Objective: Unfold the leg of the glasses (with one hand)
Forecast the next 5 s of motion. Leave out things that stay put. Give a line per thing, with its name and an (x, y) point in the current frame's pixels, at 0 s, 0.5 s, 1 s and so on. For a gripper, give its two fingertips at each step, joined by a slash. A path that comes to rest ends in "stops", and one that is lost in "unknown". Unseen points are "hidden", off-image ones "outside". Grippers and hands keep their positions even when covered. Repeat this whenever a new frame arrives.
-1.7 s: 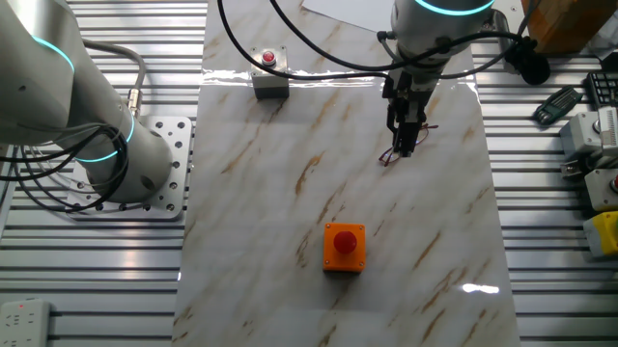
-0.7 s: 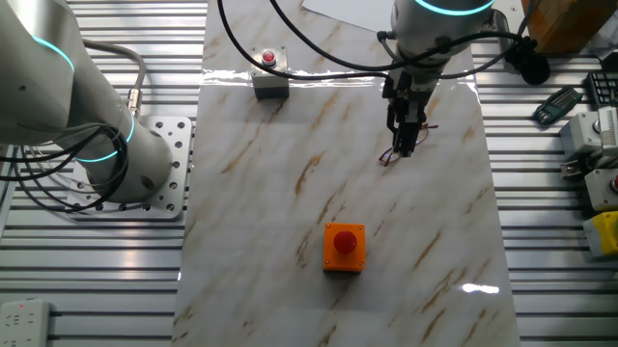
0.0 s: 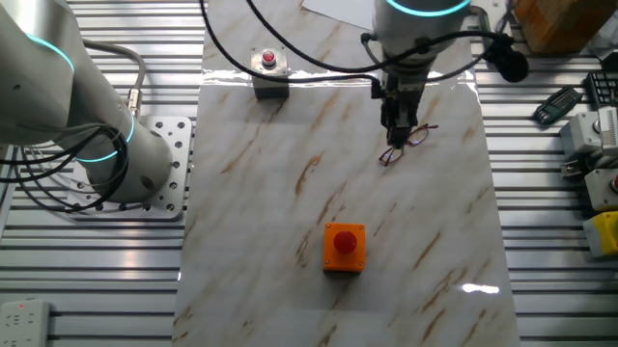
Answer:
gripper: (391, 105)/(394, 143) (394, 119)/(395, 132) (393, 125)/(393, 125) (391, 123)/(391, 123) (393, 124)/(393, 124) (410, 116)/(410, 116) (431, 81)/(431, 81) (433, 85)/(433, 85) (436, 103)/(436, 103) (438, 109)/(438, 109) (439, 114)/(439, 114)

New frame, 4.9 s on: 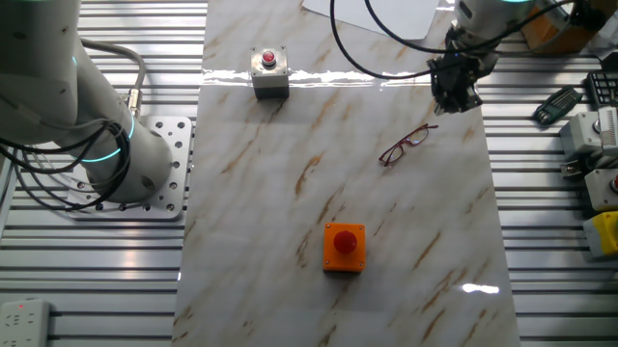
gripper: (439, 113)/(439, 113) (438, 117)/(438, 117) (438, 120)/(438, 120) (437, 121)/(437, 121) (437, 121)/(437, 121) (437, 120)/(437, 120) (437, 119)/(437, 119) (437, 119)/(437, 119) (437, 119)/(437, 119) (436, 121)/(436, 121) (433, 124)/(433, 124)

